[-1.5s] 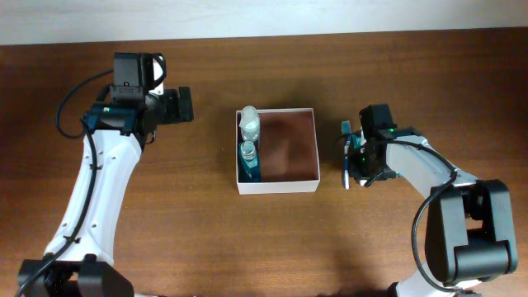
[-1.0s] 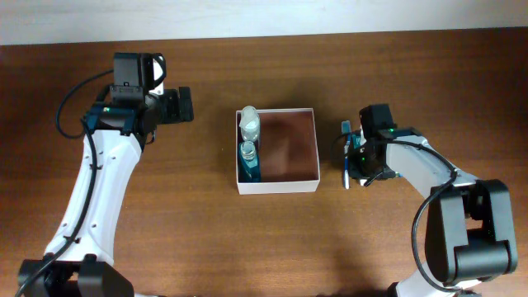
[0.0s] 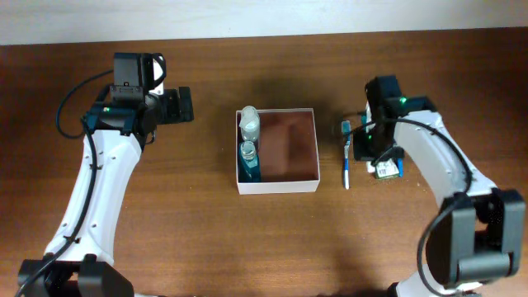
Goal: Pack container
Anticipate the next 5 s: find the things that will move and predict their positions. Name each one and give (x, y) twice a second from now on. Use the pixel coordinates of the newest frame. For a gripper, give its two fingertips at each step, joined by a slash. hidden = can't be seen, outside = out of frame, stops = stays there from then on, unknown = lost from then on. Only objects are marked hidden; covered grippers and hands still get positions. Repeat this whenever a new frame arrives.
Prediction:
Colgate toothpaste tube: (368, 144) (339, 144) (310, 145) (286, 147) (284, 154) stops
robot's right gripper: (366, 155)/(366, 155) (312, 139)/(313, 139) (291, 146)/(292, 146) (281, 155)/(290, 154) (278, 158)/(293, 156) (314, 131)/(331, 131) (339, 131)/(356, 132) (344, 138)/(360, 139) (341, 143)/(358, 145) (334, 145)/(354, 148) (336, 148)/(356, 151)

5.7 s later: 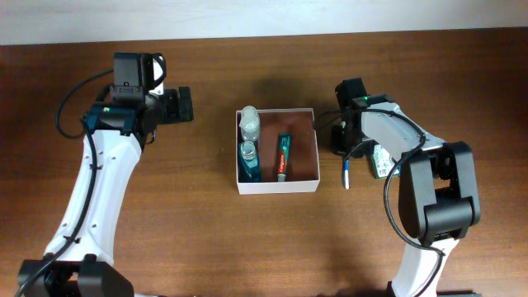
blue and white toothbrush: (346, 154) (349, 150) (354, 138) (328, 135) (303, 135) (295, 140) (293, 145) (292, 149) stops
robot's right gripper: (342, 153)/(347, 153) (345, 153)/(345, 153) (352, 135)/(352, 135) (324, 134)/(324, 134) (298, 130)/(298, 130) (292, 137)/(292, 137) (291, 145)/(291, 145) (290, 152)/(290, 152) (287, 152)/(293, 152) (284, 151)/(291, 150) (315, 125)/(324, 126)

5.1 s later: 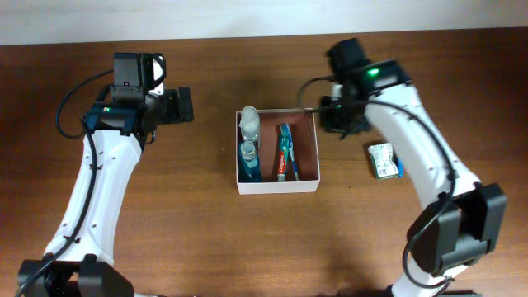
green and white soap box: (384, 161) (384, 161) (384, 161) (384, 161) (384, 161) (383, 161) (383, 161) (383, 161) (380, 161) (365, 149) (331, 128)
robot's right gripper: (333, 127)/(343, 128) (376, 139)/(392, 143) (364, 163)/(395, 170) (365, 167)/(395, 173) (363, 169)/(393, 174) (359, 169)/(389, 173) (360, 162)/(390, 167) (365, 164)/(384, 167) (371, 166)/(381, 168) (351, 159)/(361, 159) (321, 122)/(329, 121)

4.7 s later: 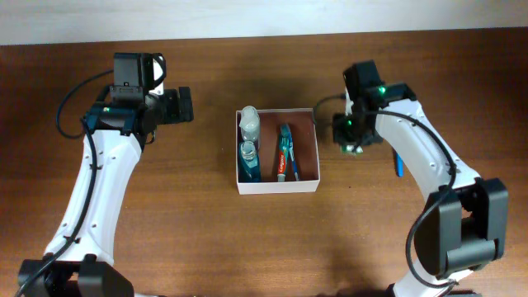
green and white soap box: (353, 135) (317, 123) (291, 128) (281, 153) (272, 159) stops
robot's right gripper: (341, 139)/(349, 139) (307, 126)/(315, 125) (282, 131)/(290, 129) (277, 144)/(286, 143) (280, 152)/(289, 150) (324, 133)/(335, 133) (398, 132)/(410, 134) (400, 136)/(421, 139) (389, 158)/(409, 160) (389, 162)/(403, 162) (394, 160)/(397, 160)

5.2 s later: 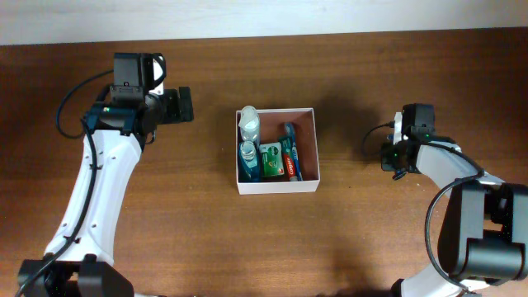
blue disposable razor: (397, 155) (394, 157) (373, 141) (348, 120) (313, 128) (297, 143) (287, 154) stops
robot's right gripper: (395, 160)/(396, 160) (392, 163)/(392, 163) (368, 147)/(368, 147) (347, 118)/(347, 118) (308, 126)/(308, 126) (287, 144)/(287, 144) (288, 152)/(289, 152) (283, 153)/(292, 153) (276, 122)/(296, 120) (344, 151)/(380, 143) (456, 272)/(495, 249)

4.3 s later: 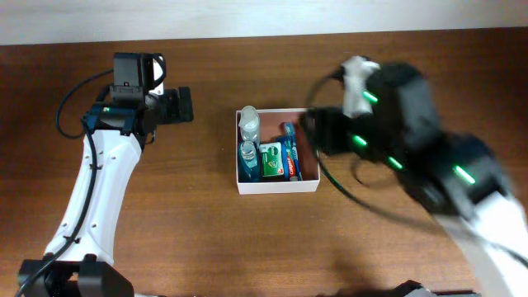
robot's right gripper: (301, 117)/(333, 112) (414, 216)/(453, 201) outside outside outside (418, 276)/(458, 241) (354, 238)/(387, 199) (330, 225)/(360, 192) (321, 216)/(350, 190) (315, 214)/(344, 191) (315, 210)/(345, 191)

